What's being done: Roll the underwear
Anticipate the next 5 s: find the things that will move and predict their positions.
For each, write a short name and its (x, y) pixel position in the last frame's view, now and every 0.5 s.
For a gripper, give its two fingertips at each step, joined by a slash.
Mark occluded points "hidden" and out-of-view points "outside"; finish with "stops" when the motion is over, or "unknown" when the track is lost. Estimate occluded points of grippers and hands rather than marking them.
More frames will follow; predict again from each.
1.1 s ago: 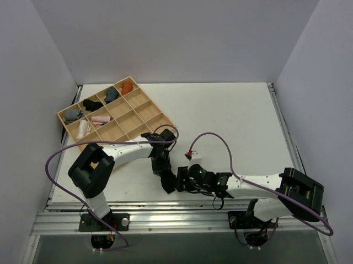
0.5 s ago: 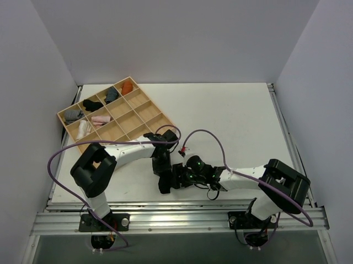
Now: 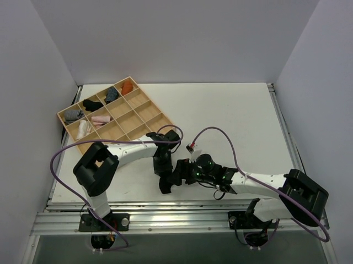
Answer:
black rolled underwear: (165, 183) (165, 183) (165, 183) (164, 184) (164, 185) (167, 187) (174, 171) (175, 130) (164, 122) (160, 123) (159, 125)
robot's left gripper: (163, 176)/(168, 176) (163, 177)/(168, 176) (163, 177)/(168, 176) (161, 177)/(167, 177) (149, 162)/(159, 159) (129, 159)/(137, 156) (133, 165)/(137, 164) (140, 170)/(144, 168) (133, 157)/(138, 155) stops
robot's right gripper: (168, 179)/(179, 176) (164, 182)/(177, 180) (161, 181)/(173, 180) (164, 184)/(168, 183) (163, 187)/(167, 186) (167, 188)/(171, 188) (175, 176)/(178, 176) (175, 128)/(179, 128) (162, 120)/(165, 120) (160, 126)/(163, 126) (157, 127)/(162, 128)

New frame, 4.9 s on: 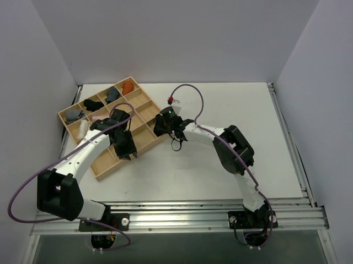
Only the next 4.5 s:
robot's left gripper: (131, 159)/(136, 156) (133, 140)/(138, 138) (132, 145)/(137, 143) (132, 145)/(137, 143) (130, 150)/(135, 148) (129, 151)/(134, 149) (129, 148)/(136, 145) (135, 129)/(150, 123) (156, 133)/(171, 134) (155, 130)/(170, 130)
robot's right gripper: (158, 127)/(162, 128) (156, 126)/(164, 128) (158, 126)/(167, 128) (160, 122)/(165, 123) (161, 122)/(164, 123) (166, 124)/(169, 125) (165, 124)/(169, 125) (172, 108)/(186, 111) (203, 128)/(225, 135) (210, 128)/(233, 133)

